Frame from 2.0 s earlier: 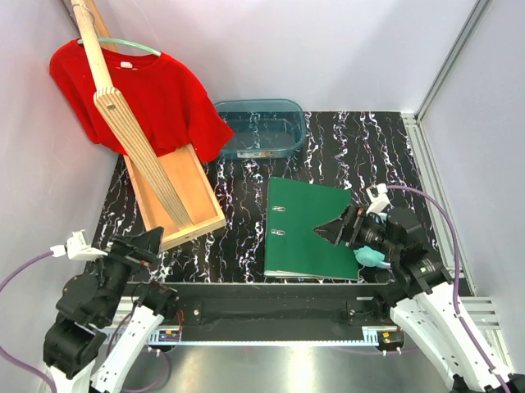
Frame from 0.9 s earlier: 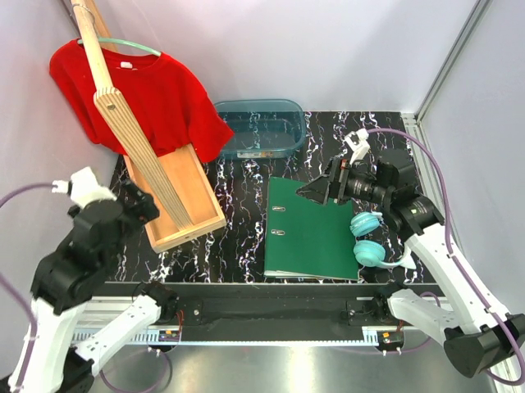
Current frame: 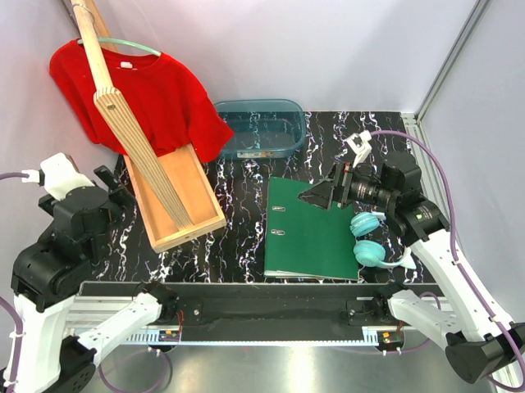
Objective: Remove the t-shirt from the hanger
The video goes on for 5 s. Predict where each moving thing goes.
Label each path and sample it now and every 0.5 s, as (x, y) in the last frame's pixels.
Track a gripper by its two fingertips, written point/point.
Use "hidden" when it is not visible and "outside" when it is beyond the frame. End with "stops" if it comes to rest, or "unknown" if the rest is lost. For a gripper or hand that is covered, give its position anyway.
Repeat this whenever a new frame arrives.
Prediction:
robot's left gripper: (88, 199)/(120, 182) (69, 197)/(95, 177) (87, 182)/(102, 161) (94, 129)/(88, 113) (106, 93)/(96, 80) (118, 93)/(110, 79) (124, 105)/(120, 91) (120, 135)/(123, 120) (137, 116)/(136, 100) (135, 77)/(130, 64) (135, 60)/(131, 50)
robot's right gripper: (299, 195)/(312, 191) (301, 204)/(311, 198) (301, 209)/(309, 205) (296, 214)/(304, 210) (295, 210)/(302, 205) (277, 158)/(290, 155) (237, 98)/(252, 88) (194, 99)/(206, 80) (190, 119)/(207, 105) (209, 106)/(230, 91) (229, 116)/(249, 106)

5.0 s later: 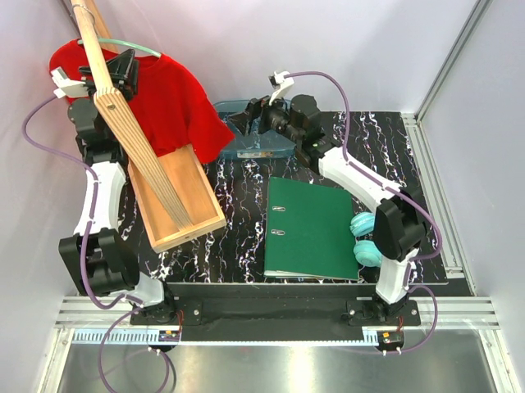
red t-shirt: (142, 102) (142, 100) (141, 102) (143, 100) (135, 96) (141, 104) (159, 127) (179, 154) (178, 161) (177, 164) (178, 167)
green hanger: (123, 64) (124, 61) (123, 63) (124, 62) (118, 54) (123, 66) (138, 98) (155, 133) (152, 146) (148, 152) (149, 157)
robot's left gripper: (135, 59)/(130, 50) (136, 49)/(133, 40) (135, 45)/(133, 39) (136, 38)/(136, 38) (142, 33)/(142, 33) (151, 42)/(151, 42) (164, 84)/(164, 84) (171, 114)/(171, 114) (174, 134)/(174, 134) (167, 138)/(167, 138) (157, 145)/(156, 134)
robot's right gripper: (230, 117)/(250, 107) (240, 112)/(260, 104) (247, 112)/(267, 104) (252, 110)/(272, 101) (253, 110)/(273, 101) (253, 111)/(273, 101) (248, 122)/(265, 111) (213, 152)/(224, 138) (193, 162)/(200, 152) (185, 161)/(186, 160) (192, 174)/(193, 173)

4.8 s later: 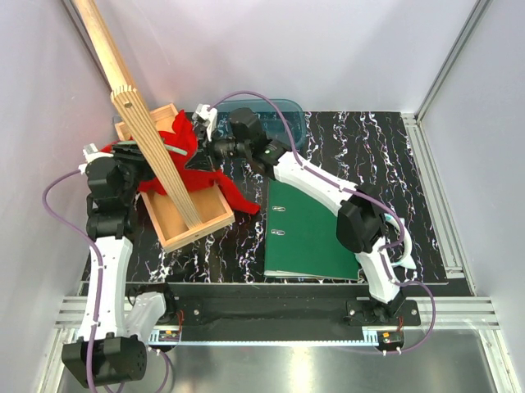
red t-shirt: (176, 166) (180, 169) (176, 167) (173, 170) (172, 172) (174, 171) (173, 171) (175, 171) (177, 170) (180, 170) (185, 174)
green hanger: (147, 156) (151, 161) (147, 153) (145, 156) (145, 159) (148, 157) (148, 157) (152, 157) (156, 157) (161, 156) (165, 154)
robot's left gripper: (162, 147)/(162, 139) (156, 147)/(155, 135) (125, 149)/(133, 140) (122, 137)/(127, 133) (128, 138)/(134, 133) (141, 137)/(142, 137) (133, 137)/(134, 136) (123, 144)/(124, 144) (123, 147)/(123, 146) (124, 151)/(124, 150) (130, 152)/(130, 152)
robot's right gripper: (186, 165)/(187, 164) (194, 175)/(195, 174) (183, 156)/(183, 156) (183, 163)/(184, 162) (183, 164)/(184, 163) (187, 163)/(188, 163) (184, 165)/(188, 159) (203, 170)/(214, 155) (216, 166)/(226, 155) (235, 147)/(235, 147) (269, 139)/(269, 139)

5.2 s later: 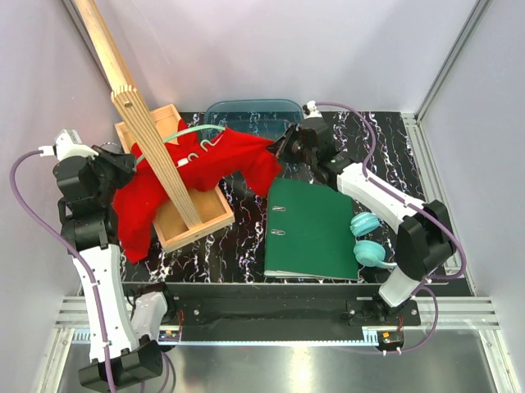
red t-shirt: (187, 176) (188, 180) (173, 185) (173, 187) (171, 188) (171, 188) (172, 188) (176, 188) stops
green hanger: (167, 153) (168, 162) (166, 157) (166, 161) (168, 163) (169, 166) (171, 166) (178, 163) (197, 159) (194, 122) (170, 85)
robot's left gripper: (130, 155)/(130, 155) (127, 156)/(127, 156) (124, 154)/(124, 154) (126, 153)/(126, 152) (125, 150)/(125, 150) (130, 151)/(130, 151) (132, 151)/(132, 151) (124, 155)/(138, 146) (135, 177)/(147, 167) (135, 185)/(150, 173) (143, 191)/(157, 177)
robot's right gripper: (270, 148)/(270, 148) (267, 148)/(267, 148) (215, 160)/(221, 160) (241, 154)/(253, 152) (224, 142)/(231, 130) (198, 157)/(204, 148) (195, 168)/(195, 167) (201, 165)/(202, 164) (221, 164)/(222, 163) (229, 133)/(230, 133) (205, 94)/(206, 93)

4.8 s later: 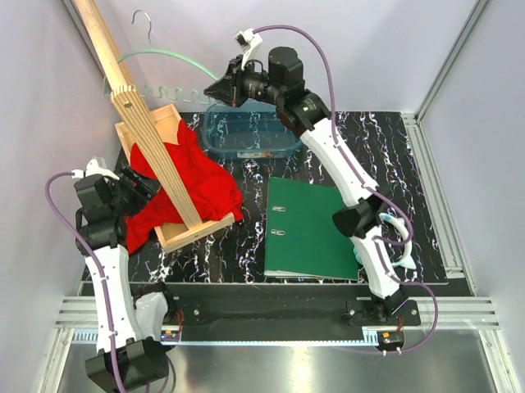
green hanger: (167, 72) (178, 115) (168, 119) (165, 123) (163, 127) (164, 128) (163, 129) (152, 109) (138, 80) (122, 72) (123, 69)
robot's left gripper: (145, 195)/(159, 181) (145, 177)/(158, 165) (138, 152)/(141, 138) (127, 133)/(119, 121) (120, 128)/(111, 117) (117, 116)/(117, 116) (115, 112)/(115, 112) (102, 92)/(102, 91) (86, 52)/(85, 51) (57, 56)/(57, 56) (68, 70)/(61, 62)
robot's right gripper: (206, 91)/(207, 90) (209, 124)/(210, 124) (210, 132)/(210, 132) (208, 131)/(208, 131) (209, 138)/(210, 137) (212, 140)/(212, 140) (215, 132)/(228, 123) (241, 101)/(259, 97) (241, 108)/(259, 104) stops

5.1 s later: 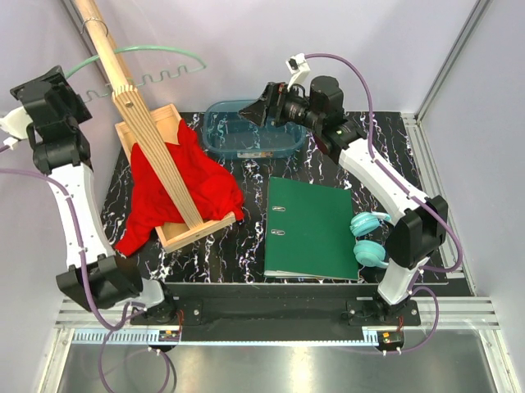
red t-shirt: (180, 188) (180, 188) (180, 188) (184, 187) (185, 187) (186, 185) (196, 172) (203, 164) (207, 157) (211, 157) (216, 158)
robot's left gripper: (75, 94)/(56, 68) (68, 131)/(59, 98) (126, 197)/(141, 173) (154, 221)/(172, 200) (160, 211)/(173, 191) (175, 200)/(175, 199) (192, 150)/(192, 150) (205, 137)/(205, 137) (209, 129)/(209, 129) (220, 124)/(220, 124) (209, 125)/(211, 116)
robot's right gripper: (240, 112)/(257, 108) (240, 121)/(257, 119) (241, 128)/(258, 127) (242, 138)/(258, 138) (242, 141)/(258, 142) (239, 143)/(255, 145) (226, 156)/(239, 150) (213, 164)/(223, 148) (202, 156)/(211, 136) (198, 150)/(208, 133) (213, 143)/(214, 142)

